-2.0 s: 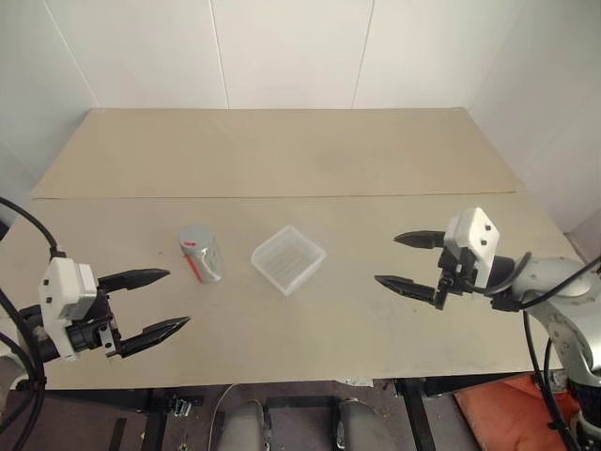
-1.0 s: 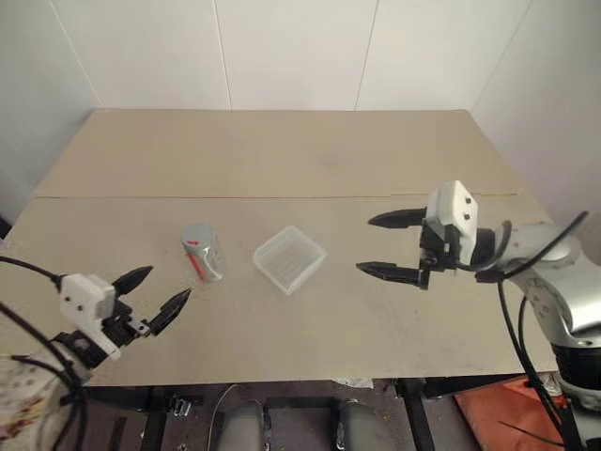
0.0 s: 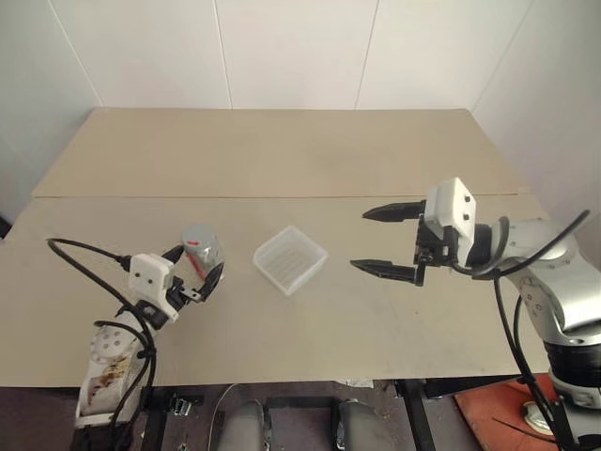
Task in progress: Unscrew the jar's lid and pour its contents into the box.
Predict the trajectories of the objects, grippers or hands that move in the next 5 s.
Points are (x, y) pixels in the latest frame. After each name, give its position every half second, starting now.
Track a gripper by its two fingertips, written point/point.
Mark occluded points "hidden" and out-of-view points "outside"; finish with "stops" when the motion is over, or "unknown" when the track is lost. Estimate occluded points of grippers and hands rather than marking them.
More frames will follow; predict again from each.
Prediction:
silver jar with red stripe: (203, 256) (204, 256) (216, 248) (240, 228) (256, 228) (258, 233) (254, 228) (251, 226) (255, 226) (248, 225) (230, 225)
gray lid with red mark: (197, 238) (199, 238) (211, 228) (235, 200) (252, 201) (254, 207) (247, 197) (246, 198) (250, 198) (244, 197) (224, 195)
left gripper: (184, 244)/(224, 262) (193, 236)/(228, 247) (215, 232)/(238, 244) (257, 217)/(262, 241) (275, 217)/(281, 240) (277, 222)/(282, 248) (275, 216)/(281, 244) (272, 214)/(278, 240) (276, 214)/(280, 239) (268, 213)/(273, 238) (256, 212)/(257, 239)
right gripper: (362, 216)/(349, 261) (361, 219)/(349, 265) (332, 209)/(319, 256) (261, 180)/(244, 231) (251, 176)/(228, 215) (240, 191)/(232, 223) (229, 181)/(238, 229) (250, 166)/(239, 214) (232, 164)/(208, 208) (243, 166)/(219, 210) (307, 145)/(281, 179)

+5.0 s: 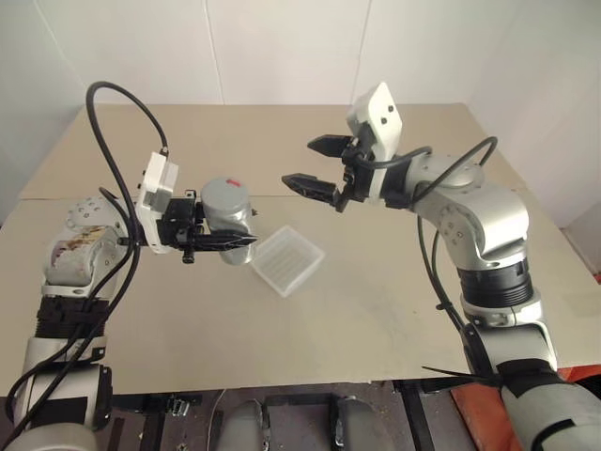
silver jar with red stripe: (230, 225) (249, 223) (257, 221) (241, 221) (245, 221) (250, 218) (247, 219) (247, 219) (244, 227) (230, 224) (229, 192)
gray lid with red mark: (224, 195) (244, 194) (253, 192) (236, 193) (239, 193) (244, 189) (241, 191) (241, 190) (268, 144) (351, 237) (372, 269)
left gripper: (256, 212)/(257, 239) (270, 209)/(276, 233) (278, 209)/(284, 232) (266, 209)/(268, 234) (270, 208)/(273, 232) (274, 206)/(280, 229) (270, 207)/(273, 232) (270, 207)/(274, 232) (268, 216)/(270, 242) (250, 211)/(257, 234) (237, 172)/(253, 198)
right gripper: (307, 145)/(281, 179) (265, 148)/(242, 195) (237, 161)/(210, 203) (295, 144)/(274, 180) (259, 137)/(241, 185) (233, 157)/(211, 205) (246, 163)/(228, 208) (235, 169)/(222, 208) (261, 127)/(245, 155) (348, 225)/(332, 242) (376, 234)/(357, 259)

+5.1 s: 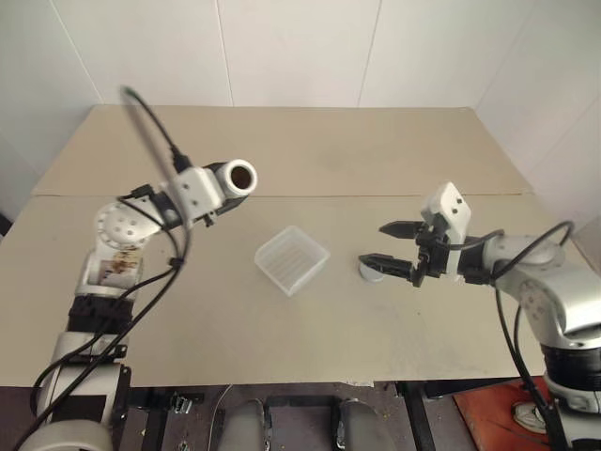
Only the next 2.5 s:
silver jar with red stripe: (230, 184) (270, 192) (289, 194) (251, 185) (220, 216) (227, 240)
left gripper: (235, 163)/(253, 190) (287, 181)/(281, 200) (311, 189)/(301, 202) (258, 170)/(266, 188) (213, 205)/(243, 212) (221, 226)/(251, 235)
right gripper: (378, 229)/(358, 257) (348, 231)/(336, 264) (335, 228)/(325, 264) (339, 218)/(326, 255) (343, 212)/(328, 248) (344, 212)/(328, 248)

